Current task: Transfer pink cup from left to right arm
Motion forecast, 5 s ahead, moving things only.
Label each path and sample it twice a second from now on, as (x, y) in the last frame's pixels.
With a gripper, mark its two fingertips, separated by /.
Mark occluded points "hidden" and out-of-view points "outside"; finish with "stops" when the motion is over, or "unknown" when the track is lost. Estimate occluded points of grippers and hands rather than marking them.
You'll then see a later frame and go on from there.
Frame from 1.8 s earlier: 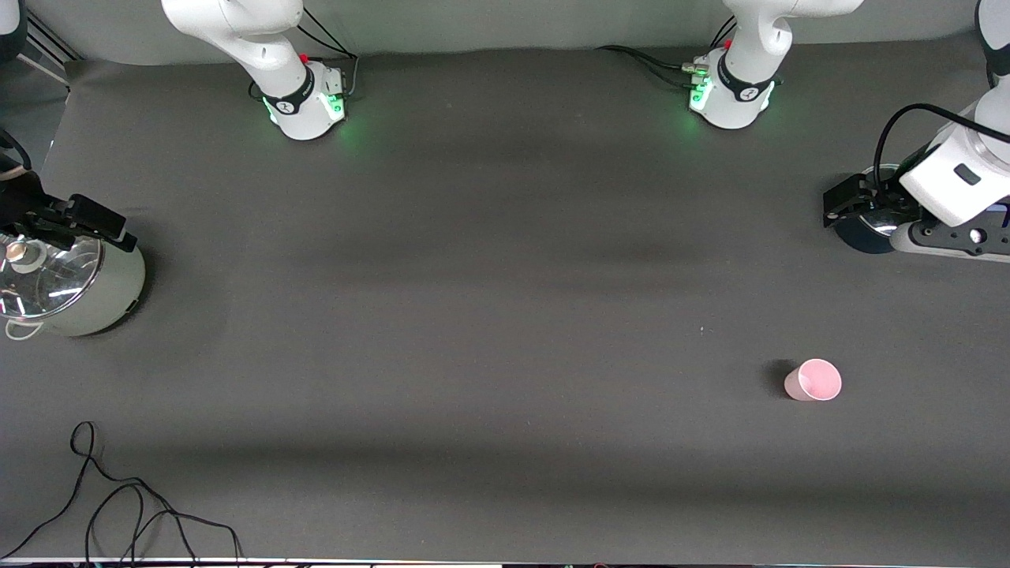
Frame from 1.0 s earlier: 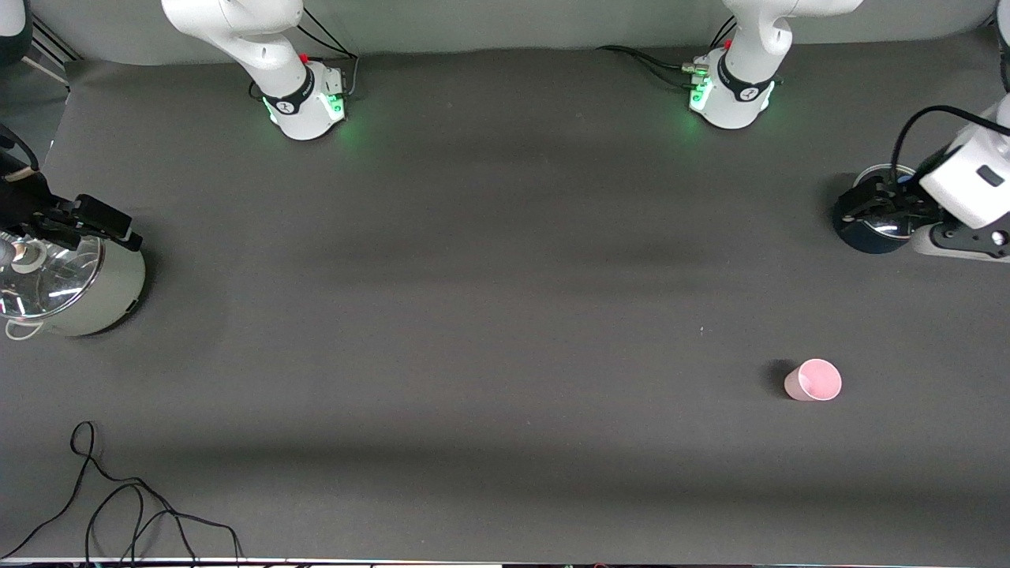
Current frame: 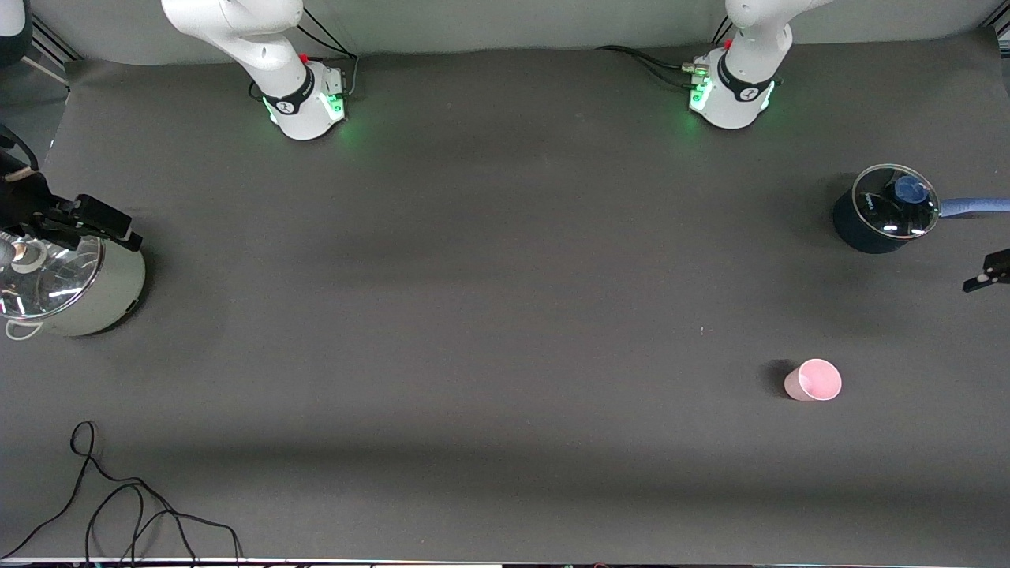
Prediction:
pink cup: (813, 380) (813, 380) (813, 380) (813, 380) (813, 380) (812, 380) (810, 380) (809, 380) (808, 380) (820, 393) (789, 407)
robot's left gripper: (963, 291)/(1008, 328) (897, 319)/(922, 359) (856, 330)/(880, 370) (820, 335)/(845, 373) (803, 347)/(831, 384) (789, 352)/(818, 388) (788, 358)/(818, 393) (786, 364)/(817, 400) (787, 373)/(810, 399) (792, 380)/(814, 405) (800, 410)/(825, 436)

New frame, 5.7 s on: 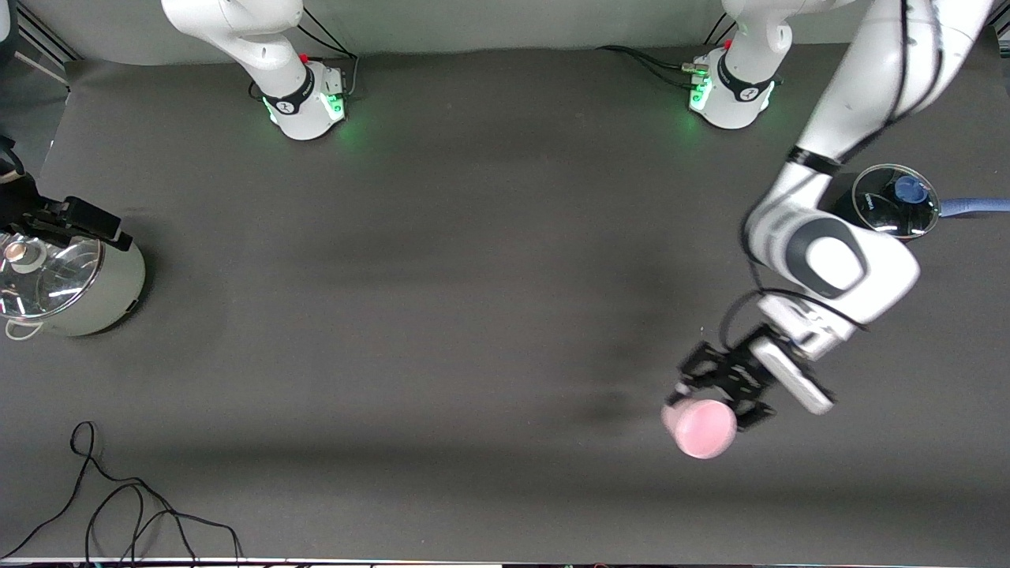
pink cup: (699, 426) (621, 365) (543, 304) (465, 244) (459, 238) (457, 237) (465, 249) (469, 258) (468, 260) (477, 267) (476, 266)
robot's left gripper: (674, 409)/(701, 435) (551, 339)/(578, 369) (490, 283)/(520, 312) (446, 236)/(477, 263) (438, 231)/(469, 260) (435, 230)/(467, 259) (446, 245)/(478, 273) (448, 249)/(480, 277) (452, 254)/(484, 282) stops
robot's right gripper: (71, 242)/(127, 245) (71, 243)/(127, 246) (69, 244)/(124, 247) (72, 240)/(128, 244) (74, 239)/(133, 240) (160, 215)/(216, 219) (312, 240)/(372, 244) (403, 256)/(463, 260) (418, 271)/(476, 276) (416, 267)/(475, 272) (426, 272)/(470, 276)

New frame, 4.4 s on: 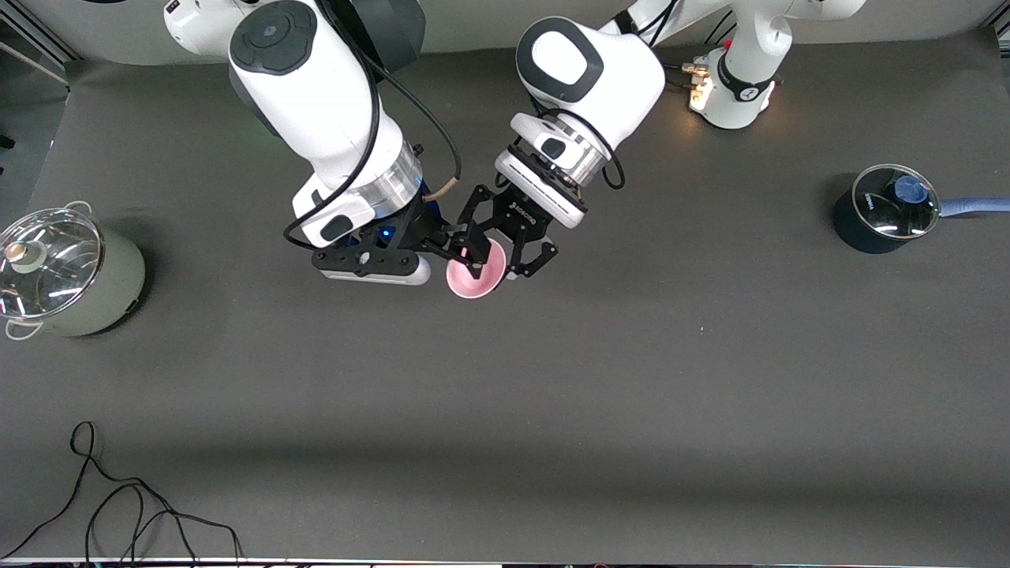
pink cup: (477, 267) (477, 267) (472, 266) (469, 269) (455, 277) (372, 288) (277, 308) (268, 333) (274, 342) (276, 346) (264, 346)
robot's left gripper: (456, 260)/(489, 287) (456, 260)/(489, 287) (452, 256)/(485, 283) (451, 251)/(496, 288) (451, 250)/(499, 288) (502, 301)/(555, 331) (603, 373)/(660, 390) (670, 406)/(728, 416) (751, 438)/(807, 447) (801, 452)/(852, 465) (835, 450)/(871, 467)
robot's right gripper: (417, 270)/(476, 274) (418, 267)/(474, 273) (446, 277)/(457, 279) (447, 278)/(451, 278) (444, 280)/(447, 280) (359, 292)/(362, 292) (218, 316)/(221, 316) (243, 342)/(245, 342) (265, 342)/(267, 342) (260, 351)/(262, 351) (246, 350)/(248, 350)

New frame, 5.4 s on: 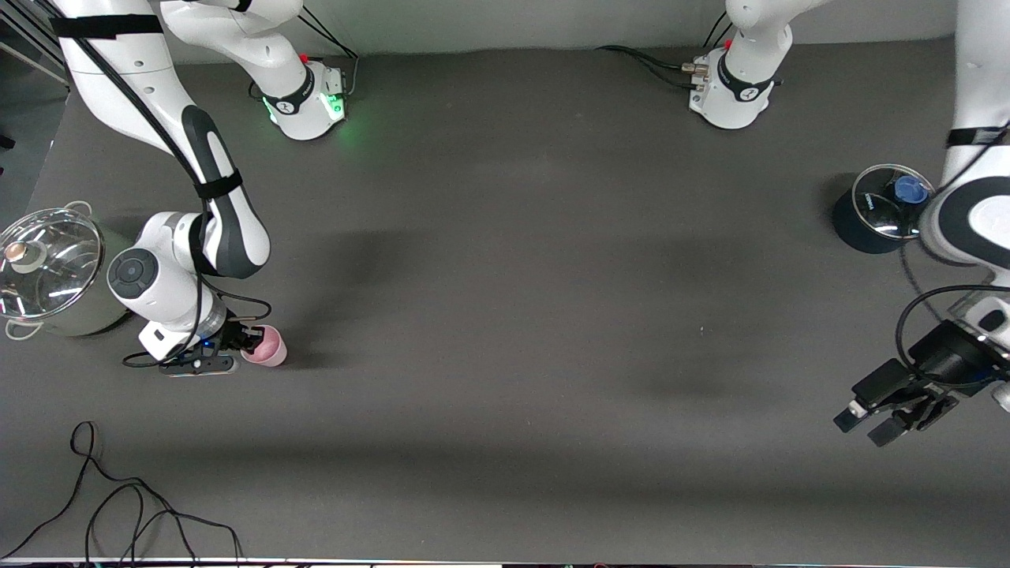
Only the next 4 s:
robot's left gripper: (840, 428)/(872, 442) (852, 382)/(899, 386) (851, 328)/(910, 325) (827, 280)/(892, 280) (827, 264)/(892, 265) (816, 250)/(882, 252) (823, 247)/(890, 250) stops
robot's right gripper: (247, 350)/(249, 350) (231, 350)/(262, 348) (195, 328)/(241, 324) (124, 298)/(180, 294) (49, 269)/(107, 273) (53, 261)/(110, 265) (40, 247)/(100, 250) (62, 237)/(124, 237) (58, 239)/(121, 239)

